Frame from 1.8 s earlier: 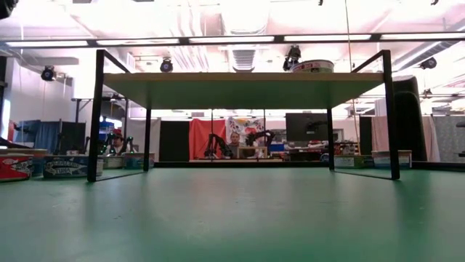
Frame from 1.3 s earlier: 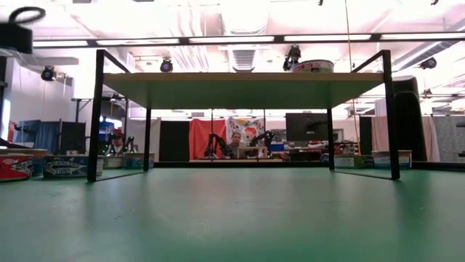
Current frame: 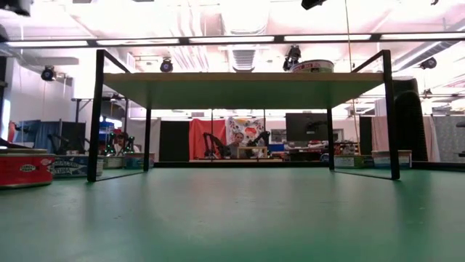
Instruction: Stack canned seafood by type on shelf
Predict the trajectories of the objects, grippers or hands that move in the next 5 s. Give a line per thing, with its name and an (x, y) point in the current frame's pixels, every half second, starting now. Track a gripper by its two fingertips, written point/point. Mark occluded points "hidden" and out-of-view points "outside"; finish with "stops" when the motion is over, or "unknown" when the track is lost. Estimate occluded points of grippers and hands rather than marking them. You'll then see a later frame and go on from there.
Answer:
red tuna can: (23, 171) (25, 172) (27, 172) (28, 193) (28, 193) (145, 184) (219, 178) (224, 178) (224, 173) (225, 178) (225, 180)
left gripper: outside outside (11, 162)/(31, 157) outside outside outside (116, 180)/(123, 175) (106, 198)/(115, 190) (153, 197)/(159, 188) (123, 199)/(133, 186) (121, 87)/(129, 86)
right gripper: (306, 9)/(303, 5) outside outside outside outside outside (363, 75)/(357, 70) (304, 168)/(297, 163) (289, 163)/(283, 157) (338, 178)/(328, 171) (360, 143)/(349, 138)

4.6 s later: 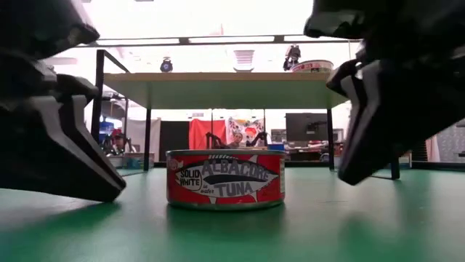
red tuna can: (225, 180) (225, 180) (225, 180) (225, 180) (230, 180) (266, 183) (271, 182) (270, 179) (271, 176) (278, 178) (268, 146)
left gripper: (113, 199)/(124, 186) (117, 97)/(130, 95) (100, 146)/(136, 140) (124, 212)/(150, 188) (179, 210)/(183, 186) (240, 213)/(221, 186) (247, 214)/(226, 187) (266, 215)/(232, 187) (282, 213)/(237, 184) (292, 212)/(244, 185) (270, 179)/(230, 149)
right gripper: (350, 183)/(340, 175) (363, 144)/(344, 139) (378, 146)/(318, 140) (322, 177)/(295, 146) (294, 174)/(279, 144) (334, 193)/(296, 156) (339, 200)/(302, 167) (338, 200)/(301, 169) (336, 199)/(299, 167) (339, 197)/(301, 167) (406, 146)/(352, 137)

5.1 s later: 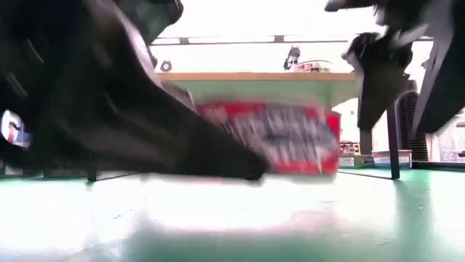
red tuna can: (265, 138) (247, 58) (242, 21) (256, 48) (265, 65) (266, 67) (269, 69) stops
left gripper: (264, 170)/(227, 140) (219, 87)/(224, 62) (206, 43)/(225, 26) (241, 59)/(234, 53) (262, 69)/(240, 70) (263, 70)/(241, 72) (245, 68)/(225, 73) (223, 50)/(206, 51) (136, 29)/(125, 25) (53, 35)/(67, 48) (39, 62)/(62, 80)
right gripper: (423, 133)/(364, 129) outside outside outside (268, 45)/(277, 44) (265, 58)/(273, 58) (265, 64)/(274, 63) (262, 57)/(269, 54) outside outside outside

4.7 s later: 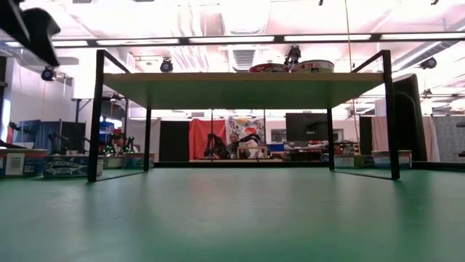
blue tuna can: (71, 167) (71, 167) (71, 167) (62, 168) (39, 171) (15, 174) (47, 180) (133, 188) (117, 191) (117, 191) (99, 190)
left gripper: (29, 42)/(57, 65) (46, 75)/(65, 90) (64, 107)/(72, 115) (74, 127)/(77, 130) outside outside outside (151, 151)/(145, 154) outside (0, 218)/(16, 191) (0, 226)/(64, 194)
right gripper: outside outside outside outside outside outside outside (335, 89)/(327, 80) (290, 131)/(283, 119) (249, 228)/(247, 189) (185, 203)/(196, 176)

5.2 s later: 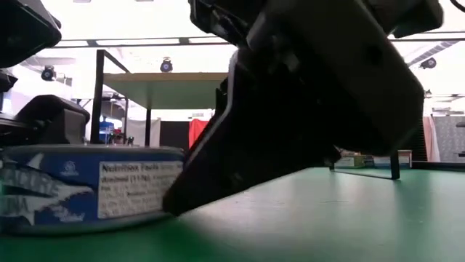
blue tuna can: (92, 189) (112, 188) (118, 189) (118, 189) (126, 183) (141, 178) (170, 174) (166, 170) (177, 130) (189, 90) (200, 60)
left gripper: (0, 229)/(73, 195) (35, 229)/(103, 195) (43, 232)/(115, 195) (41, 233)/(118, 195) (62, 234)/(135, 194) (88, 234)/(155, 194) (126, 225)/(181, 190) (125, 207)/(179, 177) (154, 156)/(177, 138) (183, 104)/(176, 99) (207, 65)/(174, 69)
right gripper: (169, 209)/(182, 173) (170, 219)/(170, 171) (175, 225)/(176, 174) (175, 225)/(186, 176) (173, 218)/(195, 174) (176, 214)/(205, 172) (218, 206)/(239, 170) (293, 194)/(285, 164) (271, 130)/(267, 109) (249, 66)/(250, 55) (231, 25)/(229, 17)

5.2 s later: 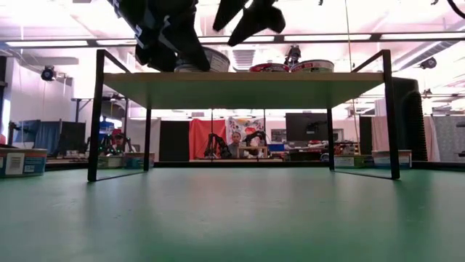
blue tuna can: (202, 63) (202, 65) (204, 66) (206, 66) (206, 66) (217, 68) hidden hidden hidden hidden hidden
left gripper: (208, 69)/(174, 71) (209, 74)/(174, 73) (171, 69)/(161, 72) (172, 46)/(164, 46) (187, 36)/(180, 35) (209, 52)/(202, 53) (217, 69)/(210, 70) (219, 76)/(211, 76) (214, 42)/(208, 42) outside outside
right gripper: (230, 44)/(216, 29) (221, 63)/(211, 58) (224, 63)/(217, 58) outside outside outside outside outside outside outside outside

